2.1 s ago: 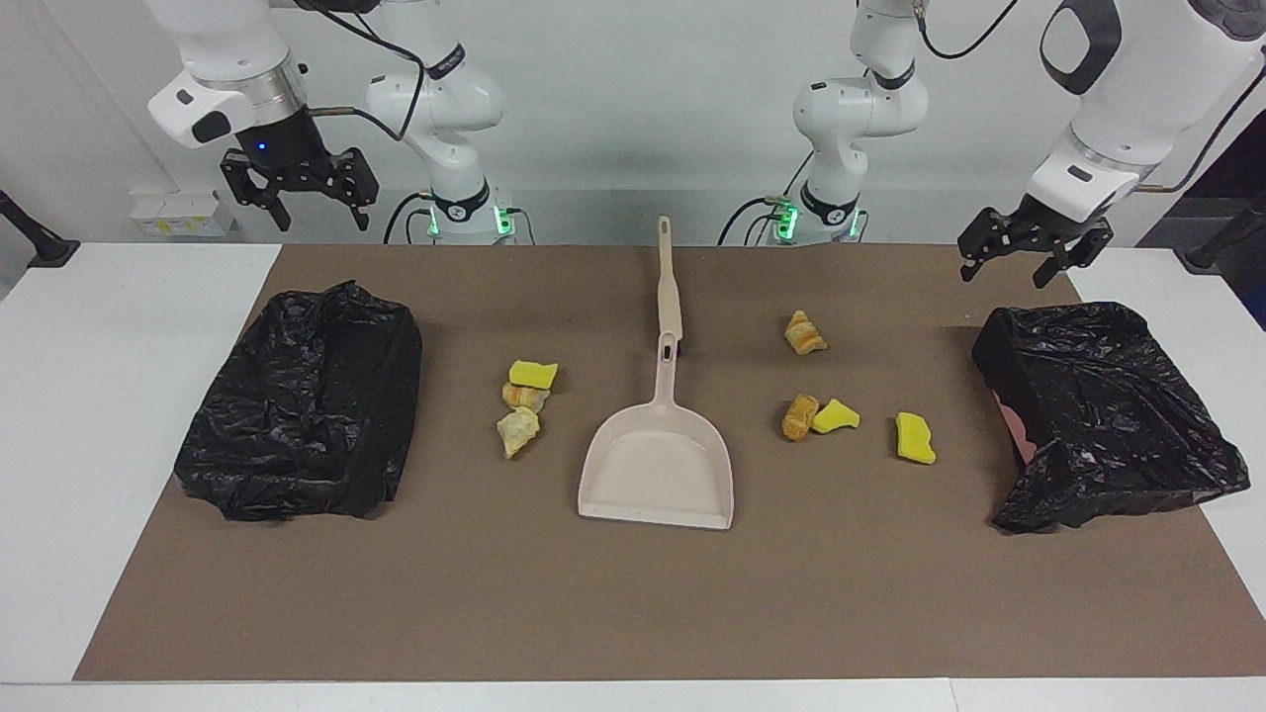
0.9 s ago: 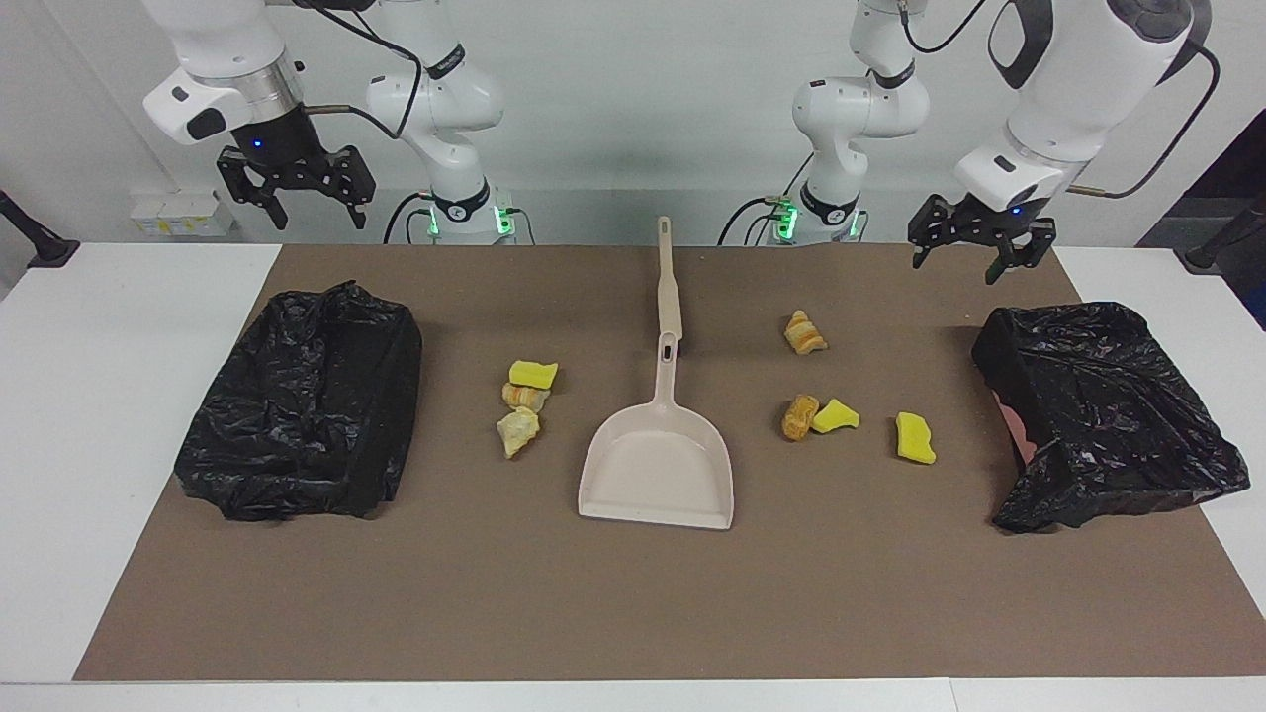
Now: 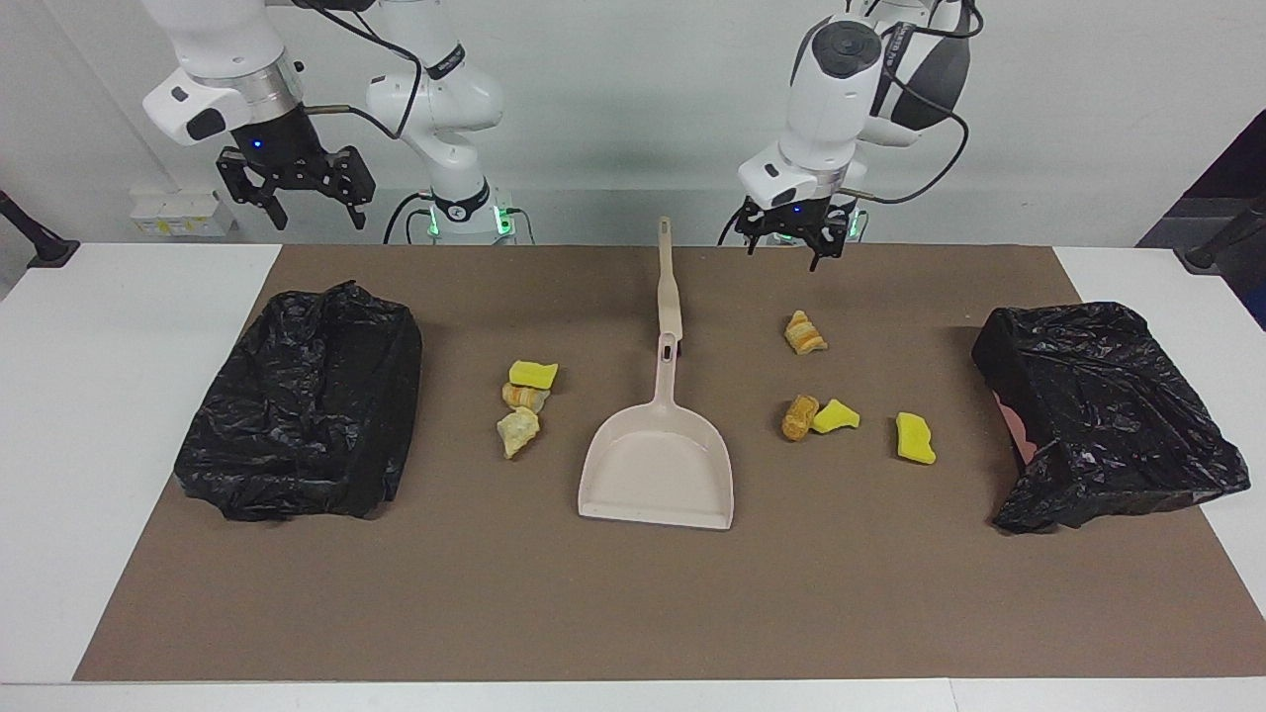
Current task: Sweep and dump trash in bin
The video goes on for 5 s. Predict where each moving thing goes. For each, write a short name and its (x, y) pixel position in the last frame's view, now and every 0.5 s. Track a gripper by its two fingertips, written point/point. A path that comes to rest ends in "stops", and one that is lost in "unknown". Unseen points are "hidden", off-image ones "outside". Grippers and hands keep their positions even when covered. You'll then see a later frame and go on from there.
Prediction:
beige hand brush: (669, 293) (669, 293) (669, 293) (669, 293) (669, 293) (669, 293) (667, 293) (666, 295) (699, 295) (741, 299) (775, 300)
robot's left gripper: (756, 252)/(813, 267) (695, 269)/(745, 282) (649, 253)/(695, 262) (646, 251)/(691, 260) (641, 248)/(684, 256) (647, 252)/(678, 258) (653, 255)/(673, 258) (664, 251)/(677, 253) (689, 247)/(703, 246) (723, 253)/(737, 251) (743, 257)/(755, 253)
robot's right gripper: (285, 225)/(358, 225) (285, 225)/(358, 225) (286, 225)/(358, 225) (286, 225)/(359, 224) (286, 225)/(359, 224) (286, 225)/(359, 224) (286, 225)/(359, 224) (286, 225)/(359, 224) (286, 225)/(359, 224) (294, 226)/(367, 224) (432, 263)/(498, 262)

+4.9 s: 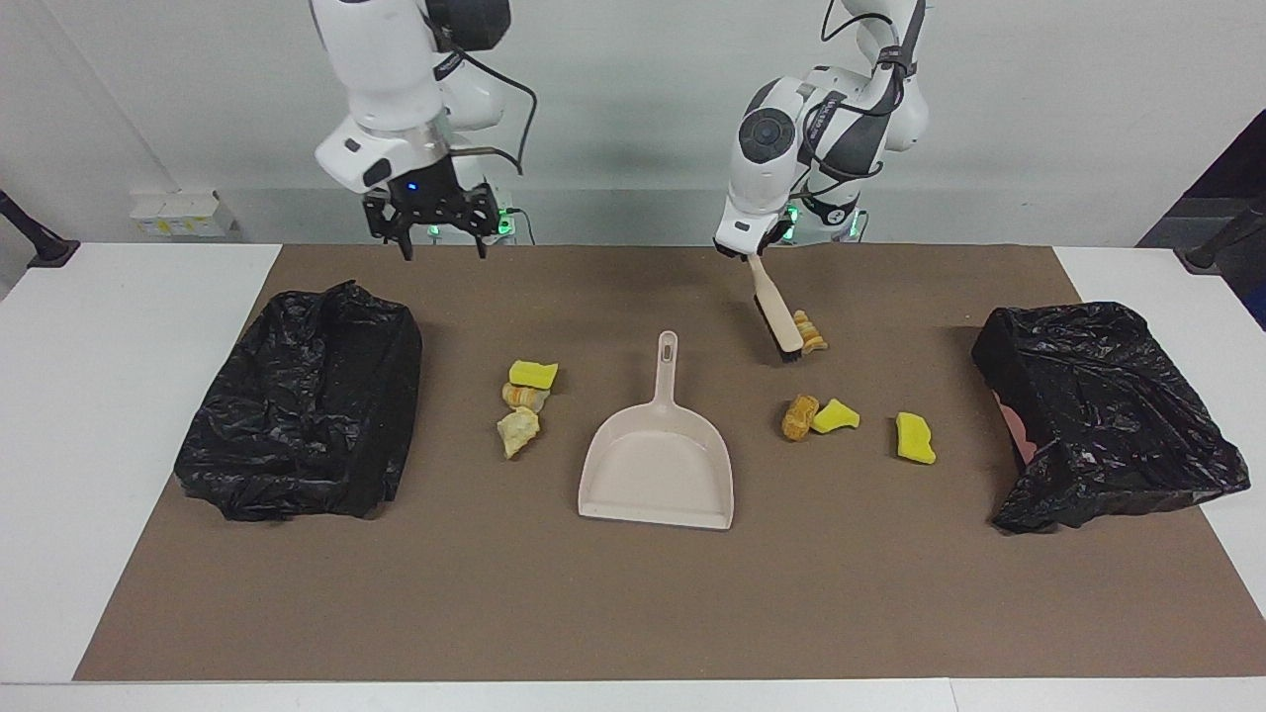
beige dustpan: (657, 453) (657, 453) (657, 453) (657, 453) (657, 453) (655, 439) (676, 411) (696, 396) (707, 398) stops
beige hand brush: (772, 303) (795, 283) (809, 300) (813, 336) (822, 366) (886, 390) (953, 422) (960, 437) (896, 425) (820, 396) (731, 357)
striped croissant: (803, 332) (803, 332) (803, 334) (803, 370) (801, 407) (801, 409) (801, 409) (801, 409) (801, 409) (770, 396) (697, 366)
golden bread roll: (799, 415) (799, 415) (799, 415) (799, 415) (794, 447) (793, 449) (793, 449) (793, 449) (792, 449) (763, 442) (699, 425)
small yellow sponge piece: (835, 415) (835, 415) (835, 415) (835, 415) (837, 450) (829, 451) (829, 451) (829, 451) (825, 450) (779, 434) (684, 400)
yellow sponge piece: (914, 437) (914, 437) (914, 437) (914, 437) (914, 437) (914, 437) (914, 437) (908, 431) (873, 412) (809, 384) (741, 354)
robot's left gripper: (742, 258)/(755, 254) (755, 241)/(766, 234) (769, 258)/(781, 252) (777, 298)/(789, 294) (792, 322)/(805, 320) (873, 332)/(888, 332) (960, 369)/(977, 370) (961, 392)/(977, 395) (902, 367)/(917, 372) (838, 352)/(852, 359) (758, 320)/(769, 328)
robot's right gripper: (402, 253)/(470, 251) (572, 328)/(630, 333) (643, 350)/(696, 356) (635, 366)/(687, 371) (649, 373)/(672, 376) (639, 364)/(657, 361) (591, 339)/(602, 325) (612, 366)/(620, 351) (626, 364)/(634, 349) stops

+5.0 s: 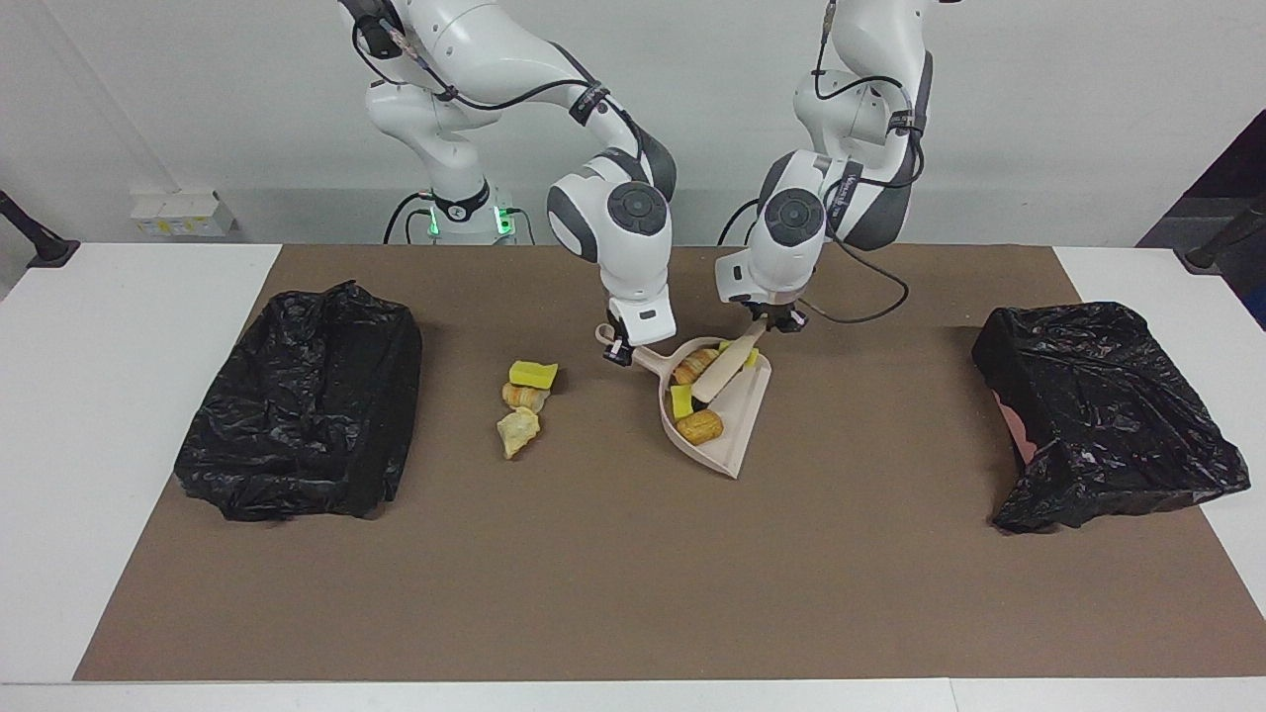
beige dustpan: (708, 398) (708, 398) (708, 398) (708, 396) (695, 401) (588, 380) (441, 358) (315, 342) (274, 343) (278, 327) (337, 308)
beige hand brush: (730, 356) (755, 358) (746, 350) (823, 371) (836, 377) (798, 353) (758, 325) (737, 310) stops
striped croissant: (696, 366) (702, 370) (702, 370) (702, 368) (691, 373) (590, 352) (446, 331) (323, 316) (320, 341) (349, 363) (359, 369)
golden bread roll: (698, 425) (708, 431) (708, 431) (710, 429) (697, 437) (595, 419) (451, 400) (331, 386) (327, 400) (348, 407) (352, 407)
small yellow sponge piece: (683, 400) (694, 405) (694, 405) (694, 404) (681, 409) (576, 391) (431, 371) (307, 356) (284, 369) (312, 377) (357, 381)
yellow sponge piece: (740, 354) (742, 344) (759, 367) (756, 364) (746, 369) (650, 343) (510, 322) (386, 308) (363, 325) stops
robot's left gripper: (757, 320)/(769, 328) (782, 306)/(795, 313) (768, 299)/(782, 307) (828, 317)/(843, 323) (843, 322)/(857, 327) (800, 306)/(813, 309) (735, 268)/(748, 267) (713, 268)/(732, 267) (714, 294)/(760, 289) (757, 312)/(808, 313) (806, 323)/(862, 325)
robot's right gripper: (625, 363)/(633, 349) (626, 362)/(634, 348) (626, 363)/(634, 348) (625, 364)/(632, 349) (609, 368)/(617, 353) (508, 354)/(518, 336) (311, 327)/(324, 309) (187, 302)/(199, 285) (157, 305)/(168, 286) (185, 279)/(194, 259) (196, 215)/(207, 196)

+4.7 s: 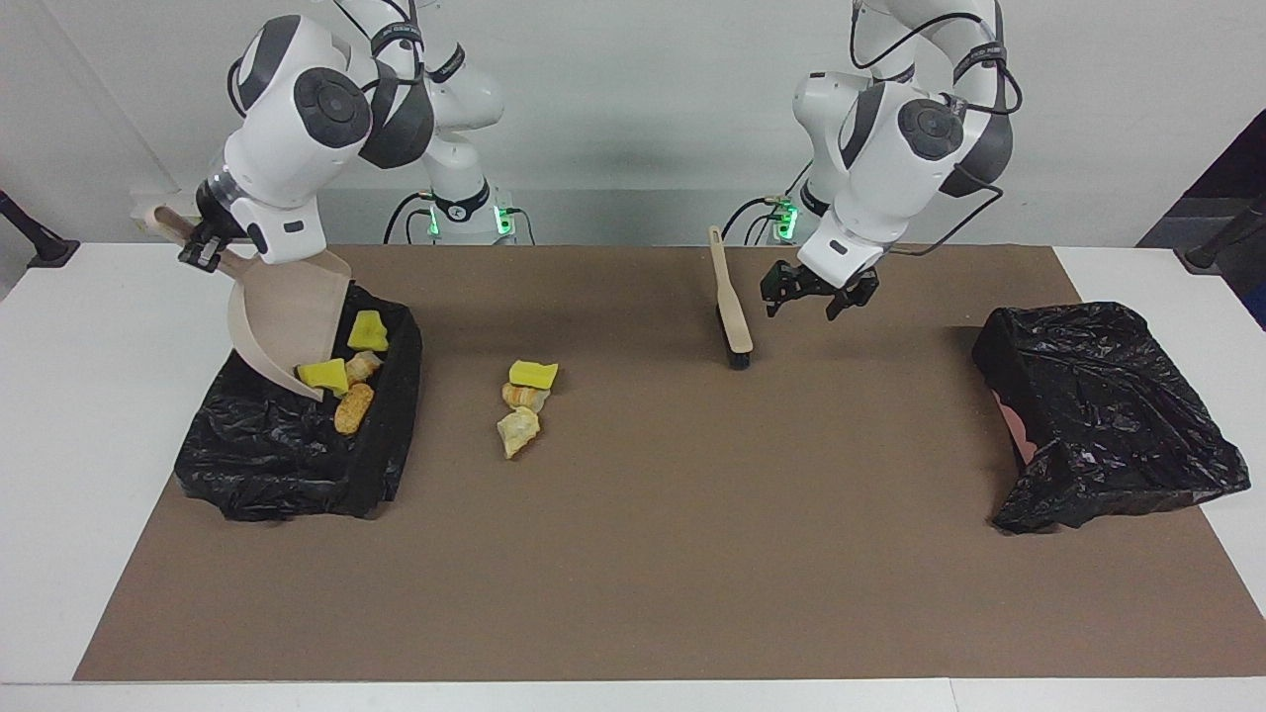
beige dustpan: (283, 314) (378, 303) (475, 311) (578, 372) (664, 429) (683, 458) stops
small yellow sponge piece: (324, 374) (382, 387) (430, 401) (449, 412) (463, 421) stops
robot's left gripper: (772, 313)/(827, 316) (846, 329)/(902, 330) (939, 323)/(995, 325) (974, 309)/(1039, 311) (972, 282)/(1039, 283) (968, 274)/(1033, 276) (964, 271)/(1030, 273) (944, 259)/(1012, 264) (857, 288)/(923, 302) (766, 343)/(826, 361) (687, 372)/(742, 388)
robot's right gripper: (187, 259)/(196, 239) (234, 193)/(247, 177) (410, 217)/(429, 207) (536, 269)/(557, 262) (651, 347)/(670, 347) (678, 382)/(698, 383) (679, 348)/(732, 342) (694, 271)/(742, 259) (698, 267)/(741, 252) (699, 267)/(739, 252) (709, 267)/(723, 262)

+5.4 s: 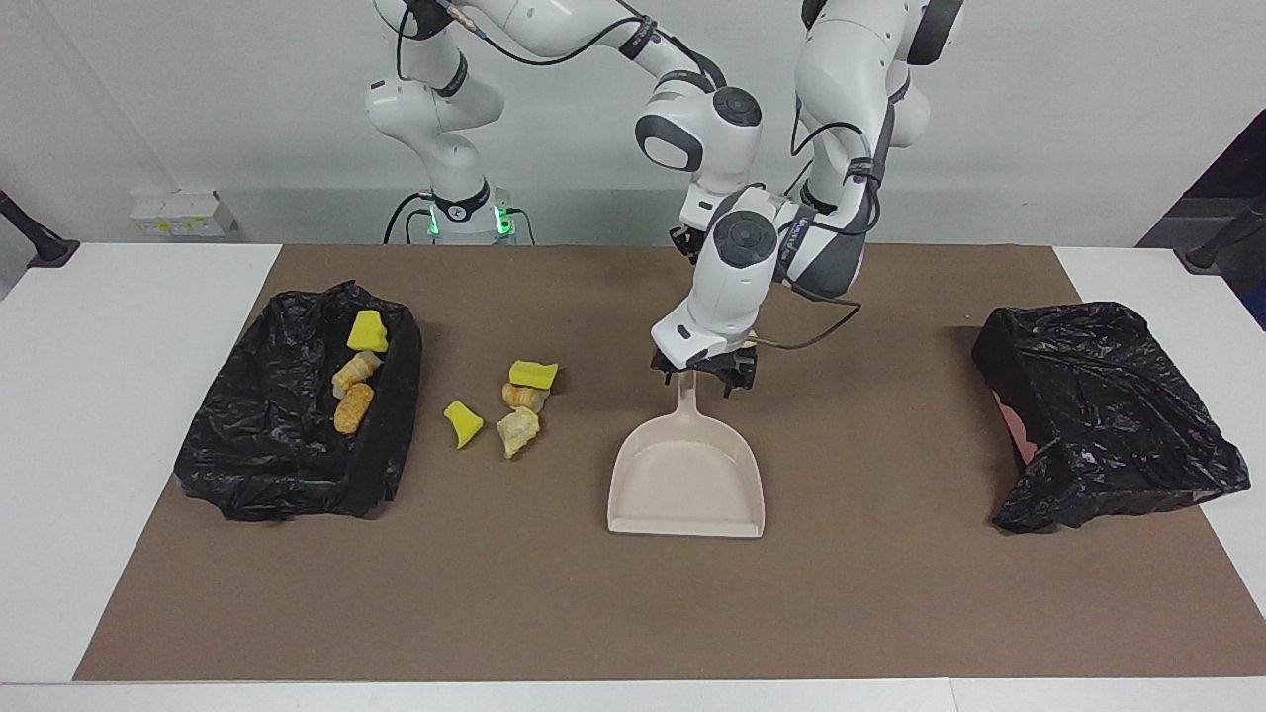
beige dustpan: (686, 465) (683, 467) (686, 476) (715, 471) (701, 439) (682, 410) (666, 388) (666, 393) (684, 407) (730, 414) (814, 394)
beige hand brush: hidden (643, 287) (555, 310) (463, 369) (462, 404) (535, 381) (613, 353) (625, 334) (609, 305) (620, 279) (650, 284)
small yellow sponge piece: (463, 421) (463, 421) (463, 421) (463, 421) (466, 419) (541, 392) (624, 365) (642, 366) (651, 378) (697, 381) (781, 360)
yellow sponge piece: (532, 374) (532, 374) (532, 374) (532, 374) (532, 374) (582, 359) (644, 346) (672, 356) (686, 369) (735, 374) (821, 355)
striped croissant: (524, 396) (524, 396) (524, 396) (524, 396) (524, 396) (576, 380) (639, 365) (663, 373) (676, 385) (725, 390) (810, 372)
pale bread chunk: (518, 431) (518, 431) (518, 431) (518, 431) (518, 431) (577, 412) (646, 394) (673, 407) (692, 422) (740, 431) (824, 418)
robot's left gripper: (667, 381)/(721, 392) (673, 389)/(698, 393) (688, 395)/(706, 398) (749, 390)/(766, 400) (776, 388)/(786, 404) (747, 362)/(752, 377) (737, 356)/(742, 371) (734, 362)/(738, 377) (750, 379)/(756, 394) (800, 398)/(806, 414) (900, 383)/(907, 401)
robot's right gripper: (691, 262)/(704, 258) (620, 244)/(632, 243) (537, 253)/(552, 254) (449, 309)/(465, 309) (447, 349)/(462, 348) (526, 330)/(541, 329) (601, 303)/(615, 300) (609, 278)/(624, 274) (576, 263)/(591, 259) (610, 208)/(625, 207) (646, 222)/(660, 221)

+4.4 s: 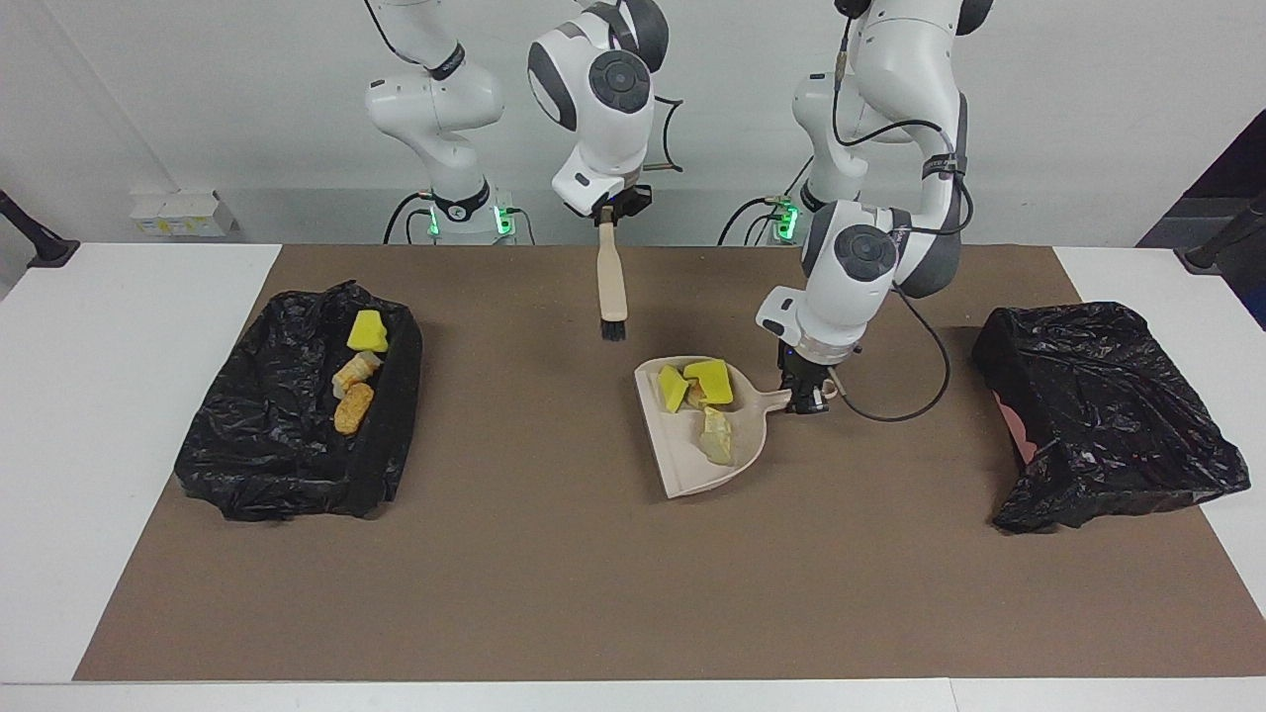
beige dustpan: (706, 419) (790, 400) (874, 380) (969, 361) (1083, 356) (1157, 367) (1200, 368) (1216, 359) (1202, 343) (1094, 347) (950, 363)
beige hand brush: (611, 277) (641, 283) (672, 289) (678, 296) stops
small yellow sponge piece: (672, 388) (756, 366) (840, 345) (937, 327) (1042, 325) (1102, 336) (1116, 349) (1095, 364) (1090, 368) hidden (1090, 368)
yellow sponge piece: (710, 380) (796, 360) (881, 341) (980, 325) (1089, 317) (1148, 323) (1157, 336) (1115, 360) (1104, 366) hidden (1104, 366)
striped croissant: (700, 396) (785, 377) (870, 359) (967, 343) (1075, 337) (1140, 344) (1148, 362) (1091, 396) (1076, 405) hidden (1076, 405)
pale bread chunk: (716, 435) (800, 421) (884, 408) (979, 389) (1096, 373) (1147, 380) (1139, 388) (1119, 389) stops
robot's left gripper: (785, 395)/(792, 411) (864, 392)/(870, 410) (966, 369)/(973, 388) (1068, 353)/(1075, 371) (1186, 331)/(1198, 347) outside outside outside outside (1182, 275)/(1199, 291) (1019, 295)/(1036, 308)
robot's right gripper: (598, 222)/(613, 222) (631, 213)/(645, 212) (663, 244)/(676, 243) (667, 253)/(680, 252) (667, 260)/(685, 258) (660, 267)/(699, 263) (559, 320)/(614, 314) (435, 334)/(497, 334) (315, 274)/(383, 276) (278, 236)/(351, 236) (274, 234)/(348, 233)

